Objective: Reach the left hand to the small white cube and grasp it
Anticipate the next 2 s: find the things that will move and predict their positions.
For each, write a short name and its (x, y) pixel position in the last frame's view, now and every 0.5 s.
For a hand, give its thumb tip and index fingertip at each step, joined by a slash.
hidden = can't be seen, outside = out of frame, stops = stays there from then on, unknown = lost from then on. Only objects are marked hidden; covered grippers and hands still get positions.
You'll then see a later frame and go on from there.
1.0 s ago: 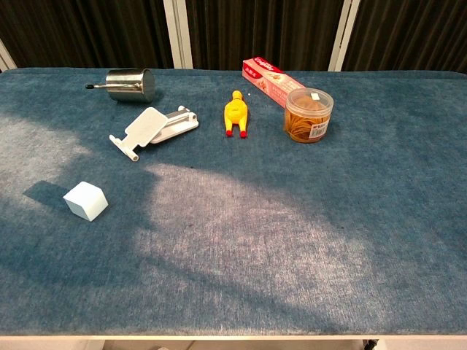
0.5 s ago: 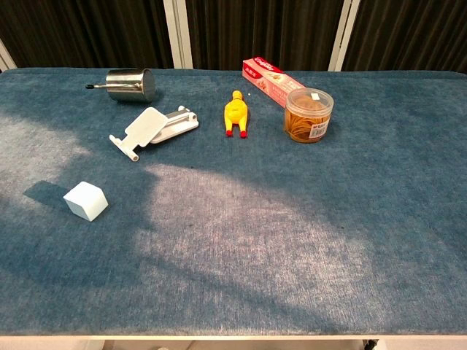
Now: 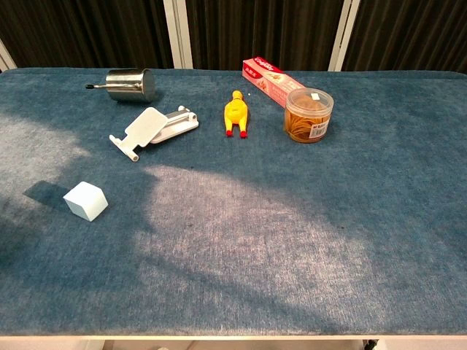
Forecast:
small white cube: (85, 201) (85, 201) (85, 201) (81, 204) (78, 164)
left robot hand: outside (31, 218)/(78, 148) (66, 220)/(102, 177) (80, 219)/(99, 198) (79, 180)/(98, 159)

